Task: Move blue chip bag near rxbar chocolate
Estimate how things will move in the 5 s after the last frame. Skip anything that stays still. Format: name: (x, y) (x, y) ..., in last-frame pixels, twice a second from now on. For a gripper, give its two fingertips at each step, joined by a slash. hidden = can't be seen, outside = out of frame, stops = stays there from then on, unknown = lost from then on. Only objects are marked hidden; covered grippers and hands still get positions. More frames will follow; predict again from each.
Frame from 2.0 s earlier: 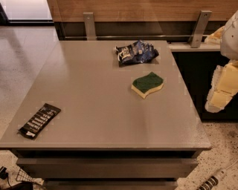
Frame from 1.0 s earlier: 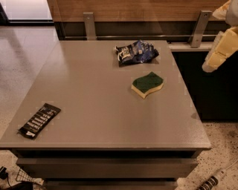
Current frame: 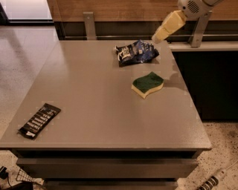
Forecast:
blue chip bag: (136, 53) (136, 53) (136, 53) (136, 53) (136, 53) (135, 54) (132, 55) (130, 53) (130, 52) stops
robot gripper with yellow fingers: (155, 40)/(179, 4) (152, 40)/(177, 5) (148, 41)/(171, 9) (136, 49)/(155, 22) (129, 55)/(147, 32) (127, 59)/(142, 39) (128, 59)/(136, 45) (129, 57)/(133, 48) (129, 56)/(132, 49) (129, 56)/(132, 49) (130, 54)/(133, 47)

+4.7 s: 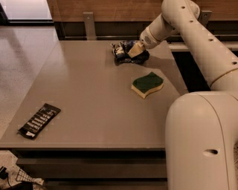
blue chip bag: (130, 52) (131, 50) (133, 48) (134, 45) (133, 42) (132, 39) (122, 51) (108, 71) (100, 92) (94, 99) (90, 103)
robot gripper with yellow fingers: (129, 56)/(132, 49) (131, 53)/(133, 46) (133, 50)/(135, 43) (134, 47)/(136, 40) (134, 44)/(136, 36) (134, 41)/(136, 33) (123, 53)/(126, 44) (110, 72)/(113, 63) (103, 92)/(105, 83) (97, 98)/(98, 89) (93, 102)/(95, 92)

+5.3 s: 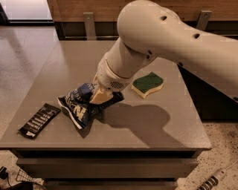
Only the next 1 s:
robot gripper with yellow fingers: (91, 103)/(93, 93) (91, 105)/(92, 91) (92, 112)/(90, 84)

